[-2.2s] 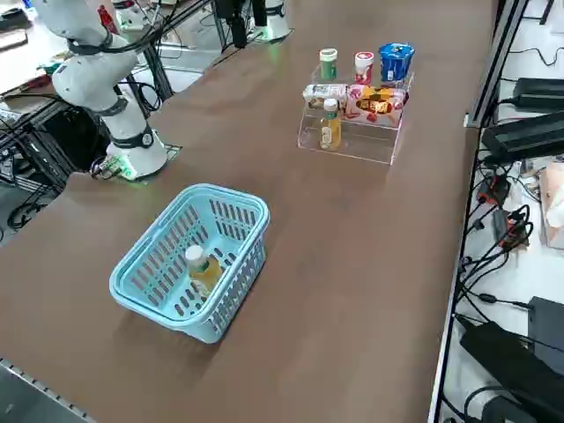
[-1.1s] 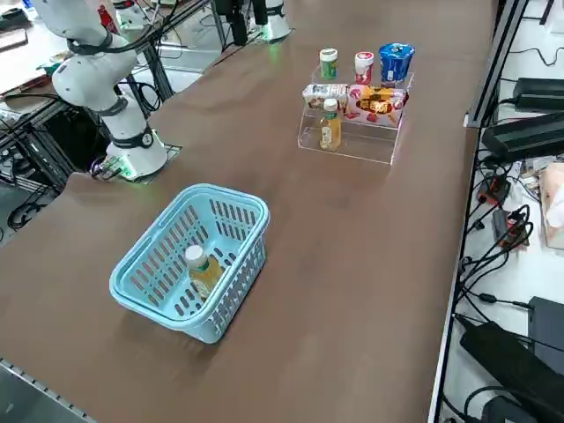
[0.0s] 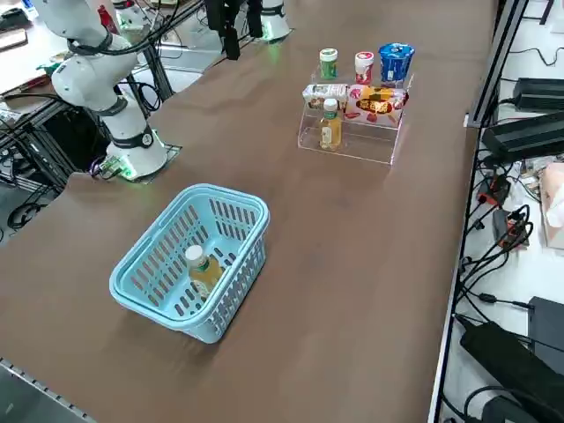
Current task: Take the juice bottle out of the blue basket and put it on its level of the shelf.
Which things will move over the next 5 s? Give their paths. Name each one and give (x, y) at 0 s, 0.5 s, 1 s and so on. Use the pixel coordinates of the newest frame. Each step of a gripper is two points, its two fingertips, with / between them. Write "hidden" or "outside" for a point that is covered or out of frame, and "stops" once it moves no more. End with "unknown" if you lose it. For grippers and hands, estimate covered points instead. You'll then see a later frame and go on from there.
gripper: (233, 59)/(256, 38) (221, 75)/(246, 53) (208, 115)/(235, 89) (192, 159)/(220, 129) (179, 216)/(207, 183) (184, 244)/(208, 211) (181, 251)/(205, 220) (178, 264)/(202, 232) (182, 271)/(205, 239) (185, 273)/(208, 241) (188, 276)/(210, 245)

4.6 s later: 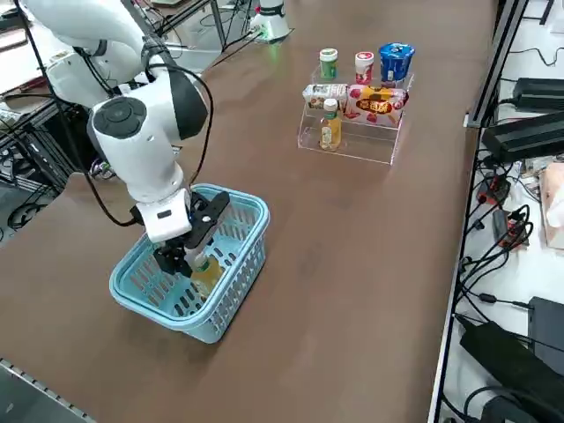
yellow juice bottle with white cap: (204, 273) (204, 273) (205, 273) (205, 273) (206, 272) (206, 272) (205, 272) (203, 252) (215, 222) (240, 180) (266, 138)
gripper: (186, 274)/(208, 242) (188, 277)/(210, 245) (190, 278)/(211, 248) (191, 278)/(211, 249) (193, 276)/(209, 254) (194, 276)/(207, 257) (194, 276)/(207, 257) (191, 262)/(204, 243) (184, 233)/(197, 213) (200, 187)/(212, 167) (249, 131)/(260, 114)

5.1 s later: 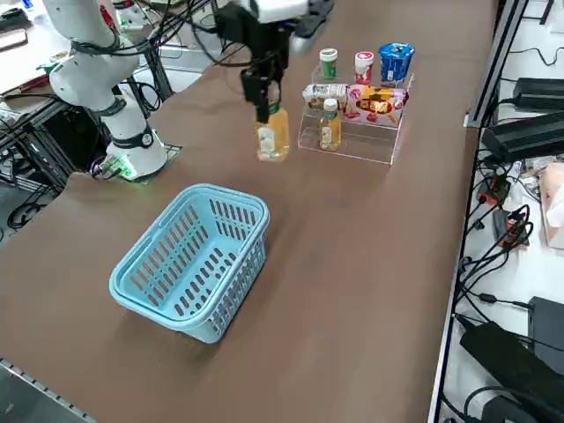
yellow juice bottle with white cap: (272, 128) (301, 113) (325, 101) (334, 101) (343, 101) (351, 102) (354, 107) (357, 112) (359, 118) (361, 124) (362, 129)
gripper: (262, 122)/(273, 106) (305, 97)/(313, 84) (323, 91)/(327, 79) (343, 99)/(338, 88) (355, 93)/(343, 84) (359, 97)/(343, 90) (364, 104)/(346, 100) (368, 103)/(350, 100) (372, 108)/(354, 106) (373, 117)/(355, 115) (373, 120)/(356, 118)

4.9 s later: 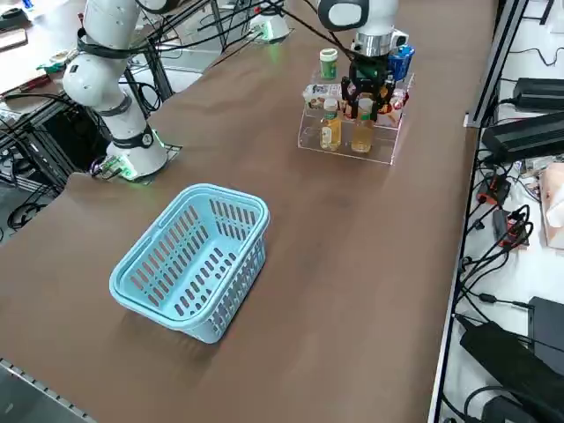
gripper: (373, 120)/(356, 118) (374, 119)/(356, 117) (373, 117)/(356, 114) (372, 120)/(355, 117) (371, 123)/(354, 120) (379, 120)/(351, 115) (379, 116)/(350, 110) (384, 91)/(352, 84) (376, 75)/(344, 63) (354, 52)/(335, 33) (320, 52)/(320, 29)

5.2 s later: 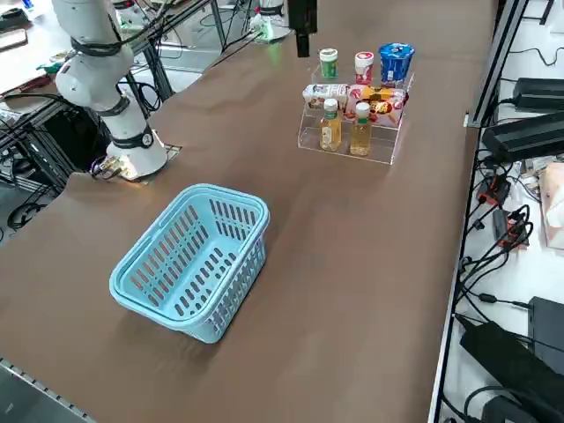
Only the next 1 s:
gripper: (304, 56)/(312, 32) (278, 58)/(295, 36) (265, 59)/(283, 38)

